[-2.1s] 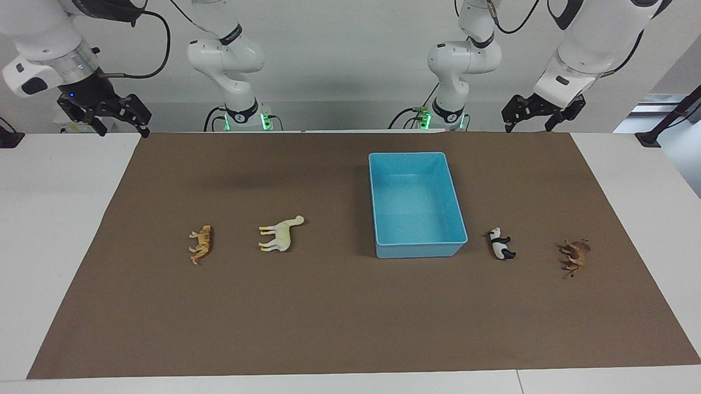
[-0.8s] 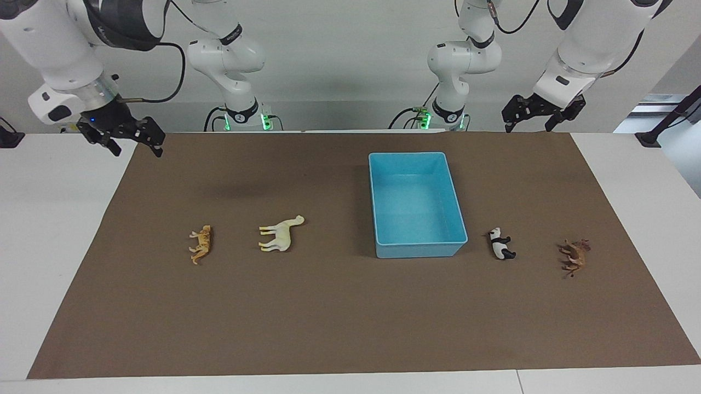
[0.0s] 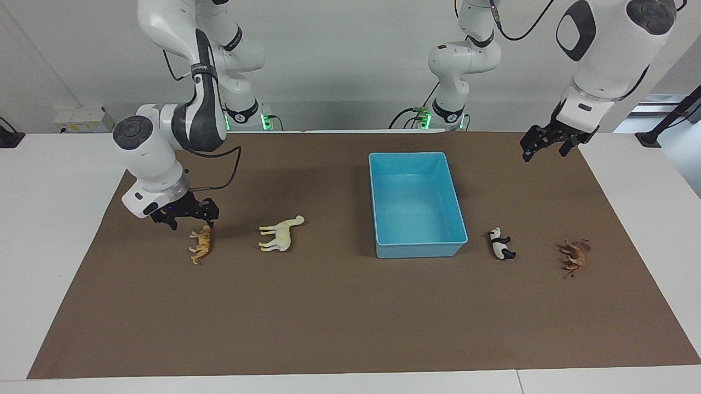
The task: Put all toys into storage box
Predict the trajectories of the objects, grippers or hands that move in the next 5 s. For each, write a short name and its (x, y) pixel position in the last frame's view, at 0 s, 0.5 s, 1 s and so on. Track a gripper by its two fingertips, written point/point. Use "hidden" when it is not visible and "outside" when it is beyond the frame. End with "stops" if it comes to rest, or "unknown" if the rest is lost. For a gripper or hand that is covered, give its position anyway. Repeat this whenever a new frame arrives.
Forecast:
orange toy tiger: (200, 244) (200, 244) (200, 244) (200, 245) (196, 245) (182, 225) (175, 199) (176, 179) (279, 152) (401, 151) (409, 182)
black and white toy panda: (501, 244) (501, 244) (501, 244) (501, 244) (502, 245) (503, 236) (463, 222) (398, 209) (386, 207) stops
robot's left gripper: (528, 159)/(562, 153) (518, 220)/(548, 214) (499, 232)/(527, 227) (488, 242)/(515, 238) (490, 244)/(510, 241) (501, 239)/(517, 235) (434, 206)/(449, 199) (414, 198)/(440, 186) (521, 199)/(550, 192) (579, 233)/(609, 226) (576, 263)/(605, 257)
robot's right gripper: (176, 228)/(210, 226) (179, 237)/(211, 236) (182, 246)/(214, 244) (198, 248)/(210, 247) (197, 248)/(209, 247) (184, 229)/(196, 228) (169, 183)/(182, 182) (170, 174)/(183, 173) (276, 153)/(289, 152) (398, 156)/(410, 155) (405, 187)/(416, 186)

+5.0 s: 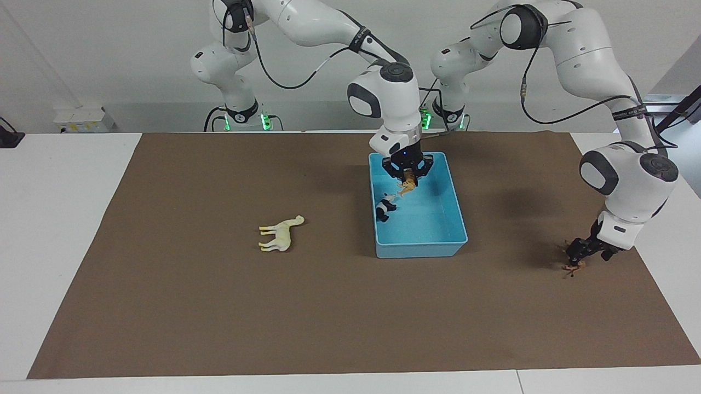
orange toy tiger: (409, 182) (419, 197) (430, 214) stops
cream toy horse: (280, 234) (280, 234) (280, 234) (280, 234) (280, 234) (280, 234) (278, 236) (273, 236) (305, 205) (377, 183) (417, 194)
brown toy lion: (574, 257) (574, 257) (574, 257) (574, 258) (565, 245) (500, 217) (416, 201) (405, 198) stops
robot's left gripper: (576, 263)/(606, 257) (569, 260)/(600, 257) (562, 261)/(593, 259) (569, 262)/(583, 261) (570, 255)/(580, 253) (506, 223)/(514, 218) (404, 206)/(412, 201) (433, 198)/(455, 182) (518, 174)/(548, 167) (525, 168)/(558, 163) (523, 155)/(557, 151)
robot's right gripper: (405, 186)/(416, 186) (390, 183)/(418, 184) (320, 185)/(353, 192) (269, 222)/(300, 224) (270, 230)/(300, 229) (269, 239)/(299, 238) (267, 247)/(288, 246) (269, 245)/(285, 245) (283, 210)/(301, 211) (393, 182)/(411, 180) (415, 194)/(436, 193)

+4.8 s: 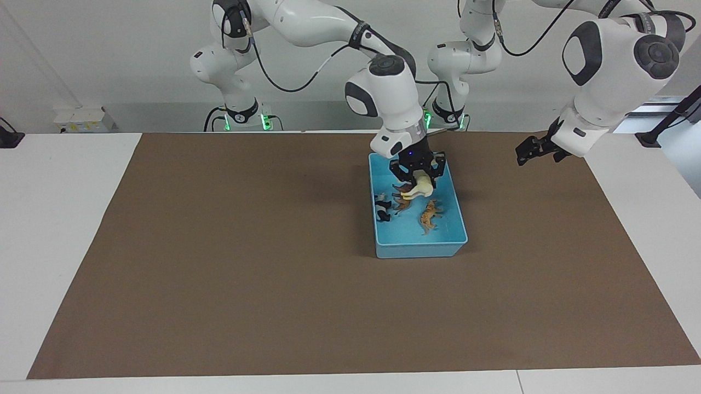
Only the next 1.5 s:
cream toy horse: (419, 184) (415, 206) stops
robot's right gripper: (416, 189)/(433, 187) (408, 186)/(439, 187) (336, 180)/(372, 182) (180, 211)/(222, 208)

